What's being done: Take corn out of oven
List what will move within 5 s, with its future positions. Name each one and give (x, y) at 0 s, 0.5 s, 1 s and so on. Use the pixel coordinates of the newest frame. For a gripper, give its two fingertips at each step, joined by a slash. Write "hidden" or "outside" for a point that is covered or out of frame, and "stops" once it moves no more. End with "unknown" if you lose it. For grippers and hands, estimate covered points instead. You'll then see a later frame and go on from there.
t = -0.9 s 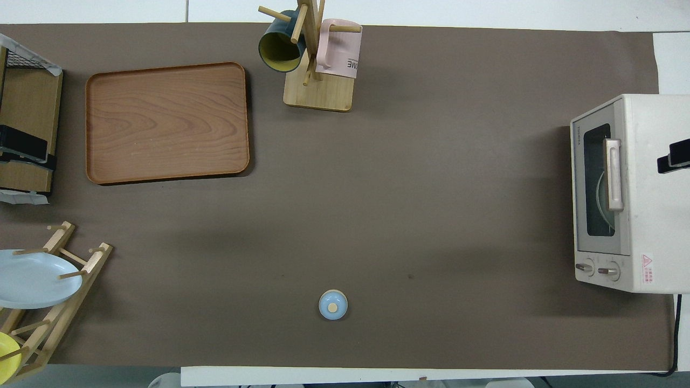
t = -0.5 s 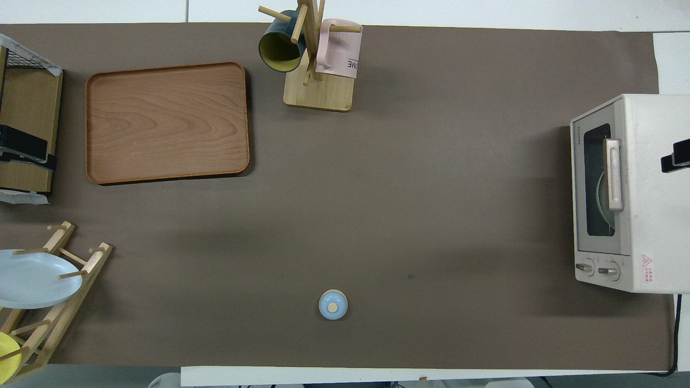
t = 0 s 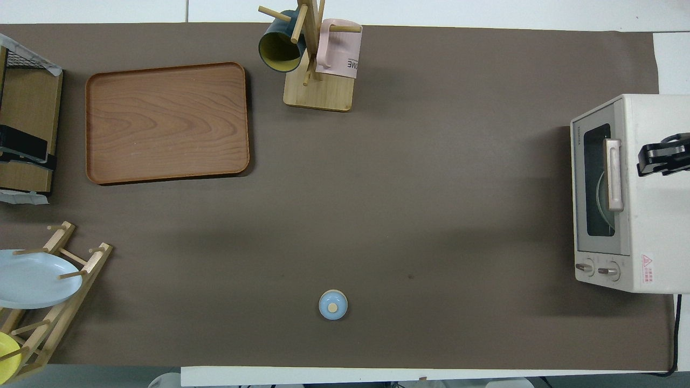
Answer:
oven door with glass window: (599, 180) (599, 180) (596, 180) (573, 181) (547, 184) (541, 185) stops
light green plate: (619, 196) (619, 196) hidden hidden (596, 197) hidden hidden hidden hidden (341, 184) (327, 184)
yellow corn cob: hidden hidden hidden hidden (601, 202) (601, 202) hidden hidden hidden (346, 185) (328, 185)
robot's left gripper: (42, 163)/outside (42, 163)/outside (42, 163)/outside (42, 163)/outside (42, 163)/outside (42, 163)/outside (42, 163)/outside (42, 163)/outside (42, 163)/outside (43, 171)/outside (87, 179)/(31, 191)
robot's right gripper: (662, 168)/(639, 169) (629, 178)/(629, 178) (598, 172)/(597, 172) (564, 170)/(563, 170) (487, 162)/(487, 162) (508, 153)/(492, 149) (555, 178)/(530, 177) (549, 183)/(548, 183) (453, 156)/(452, 156) (297, 171)/(296, 171) (313, 151)/(291, 145)

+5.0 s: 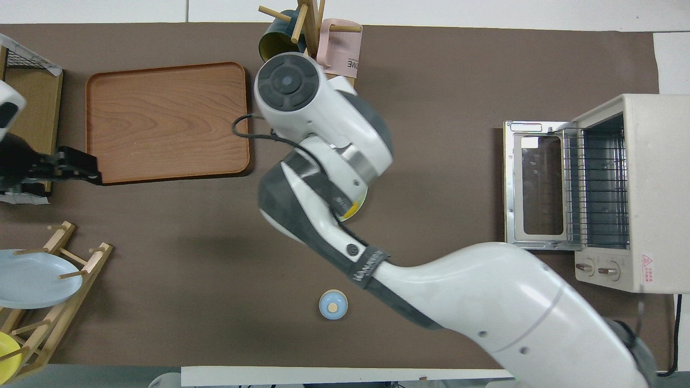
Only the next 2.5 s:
oven door with glass window: (541, 185) (541, 185) (542, 185) (568, 172) (612, 170) (612, 170)
yellow corn cob: (327, 185) (327, 185) (327, 185) (303, 177) (197, 137) (192, 120)
robot's left gripper: (97, 178)/(42, 191) (285, 184)/(251, 209) (330, 166)/(305, 187) (308, 160)/(291, 174) (190, 114)/(169, 123) (160, 101)/(118, 114)
robot's right gripper: (322, 148)/(299, 142) (469, 156)/(465, 155) (492, 185)/(491, 185) (567, 160)/(566, 160) (632, 162)/(624, 164) (670, 178)/(628, 177)

